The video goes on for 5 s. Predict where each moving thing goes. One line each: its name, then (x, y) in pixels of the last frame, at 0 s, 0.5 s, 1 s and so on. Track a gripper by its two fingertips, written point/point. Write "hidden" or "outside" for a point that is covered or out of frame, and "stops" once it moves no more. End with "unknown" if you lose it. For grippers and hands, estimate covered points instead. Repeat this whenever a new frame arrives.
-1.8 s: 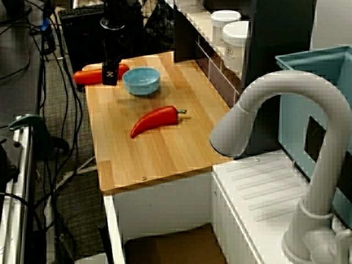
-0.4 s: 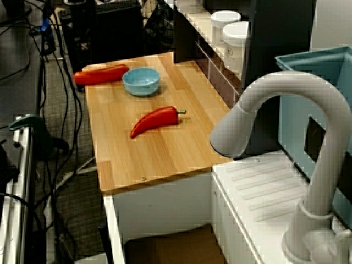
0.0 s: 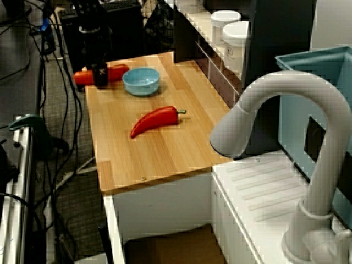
red-orange sausage: (102, 75) (103, 69) (105, 63) (121, 70) (141, 95) (140, 100) (139, 103) stops
black robot gripper: (101, 87)/(99, 70) (103, 80)/(102, 66) (104, 74)/(104, 63) (120, 81)/(120, 70) (142, 107)/(141, 95) (141, 109)/(139, 96) (139, 108)/(138, 93) (137, 102)/(138, 83) (139, 104)/(141, 85) (148, 119)/(149, 103) (157, 133)/(158, 120)

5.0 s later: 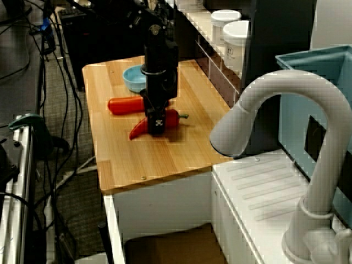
red chili pepper: (158, 123) (146, 104) (136, 83) (132, 65) (131, 53) (127, 58) (129, 63) (138, 68) (141, 70) stops
black robot gripper: (157, 133)/(158, 120) (141, 112)/(144, 101) (130, 91)/(137, 83) (126, 73)/(137, 66) (123, 61)/(136, 55) (119, 64)/(132, 59) (123, 70)/(137, 65) (126, 72)/(144, 62) (124, 68)/(144, 57) (119, 60)/(141, 51) (118, 58)/(140, 50)

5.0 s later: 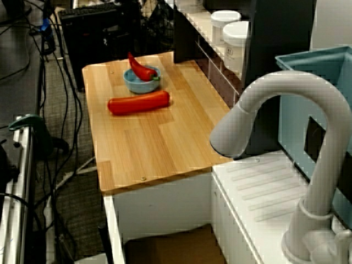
red-orange sausage: (139, 103) (139, 103) (139, 103) (139, 103) (140, 104) (135, 110) (122, 119) (114, 125) stops
red chili pepper: (142, 70) (142, 70) (144, 71) (145, 72) (145, 79) (149, 87) (153, 101) (159, 115) (162, 117) stops
light blue bowl: (141, 80) (141, 80) (143, 80) (144, 81) (145, 87) (151, 97) (154, 110) (160, 123) (162, 126) stops
black robot gripper: (118, 58)/(140, 50) (120, 64)/(142, 57) (124, 69)/(147, 63) (123, 77)/(149, 69) (120, 87)/(147, 78) (124, 94)/(150, 86) (122, 109)/(148, 101) (125, 122)/(151, 112) (129, 116)/(155, 107) (133, 106)/(157, 98) (128, 94)/(151, 87)

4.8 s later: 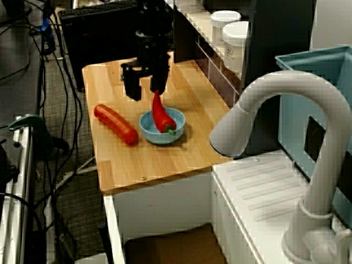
red-orange sausage: (116, 124) (116, 124) (116, 124) (116, 124) (116, 124) (116, 125) (114, 120) (111, 98) (111, 58) (115, 42) (116, 41)
black robot gripper: (135, 100)/(158, 93) (118, 85)/(141, 78) (101, 82)/(125, 73) (88, 98)/(113, 86) (93, 118)/(117, 104) (101, 131)/(122, 117) (103, 128)/(119, 116) (100, 106)/(114, 96) (103, 67)/(112, 58) (112, 52)/(115, 42) (115, 51)/(115, 41)

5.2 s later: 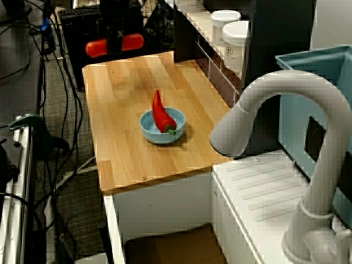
red-orange sausage: (115, 45) (120, 57) (127, 68) (128, 76) (133, 80) (134, 81) stops
black robot gripper: (114, 55)/(113, 45) (120, 66)/(118, 57) (127, 78)/(124, 68) (129, 82)/(120, 72) (132, 78)/(122, 68) (131, 76)/(134, 68) (129, 75)/(146, 69) (133, 88)/(151, 79) (137, 100)/(157, 89) (141, 112)/(162, 98) (144, 120)/(164, 106)

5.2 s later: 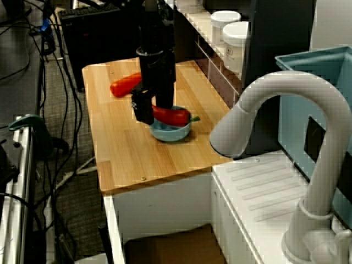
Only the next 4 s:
red chili pepper: (170, 116) (165, 112) (159, 98) (148, 65) (140, 47) (131, 46) (125, 51) (119, 61) (118, 63)
black robot gripper: (146, 123)/(165, 109) (149, 120)/(160, 112) (142, 105)/(153, 97) (131, 74)/(141, 66) (124, 57)/(131, 48) (119, 55)/(125, 47) (114, 59)/(119, 51) (109, 69)/(113, 60) (108, 71)/(113, 63)

